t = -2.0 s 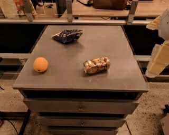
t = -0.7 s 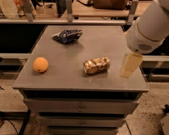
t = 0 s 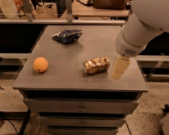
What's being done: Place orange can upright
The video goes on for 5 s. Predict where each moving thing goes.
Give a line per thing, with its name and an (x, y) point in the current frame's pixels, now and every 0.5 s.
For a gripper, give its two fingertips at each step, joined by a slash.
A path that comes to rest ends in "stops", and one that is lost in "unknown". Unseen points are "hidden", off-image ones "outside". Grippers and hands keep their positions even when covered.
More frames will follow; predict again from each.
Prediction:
robot gripper: (115, 78)/(116, 37) (111, 79)/(109, 39) (109, 80)/(103, 41) (106, 81)/(96, 42) (104, 82)/(90, 45) (101, 83)/(86, 48) (98, 83)/(84, 50) (98, 82)/(87, 51) (96, 78)/(88, 54) (94, 75)/(90, 57) (94, 75)/(90, 58)

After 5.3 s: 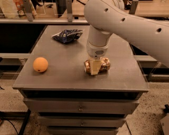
orange soda can: (97, 66) (99, 64) (106, 59) (105, 60) (106, 60) (107, 58) (109, 58) (108, 58) stops
robot gripper: (94, 74)/(90, 58) (96, 73)/(92, 57) (101, 68)/(98, 52) (101, 69)/(98, 53) (102, 68)/(98, 52) (103, 66)/(99, 50) (105, 65)/(102, 48) (104, 64)/(104, 48) (104, 64)/(105, 48) (105, 64)/(107, 48) (105, 63)/(108, 47)

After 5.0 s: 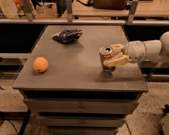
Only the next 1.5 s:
robot gripper: (105, 63)/(108, 47) (103, 65)/(107, 49) (103, 66)/(107, 51) (110, 75)/(106, 48)

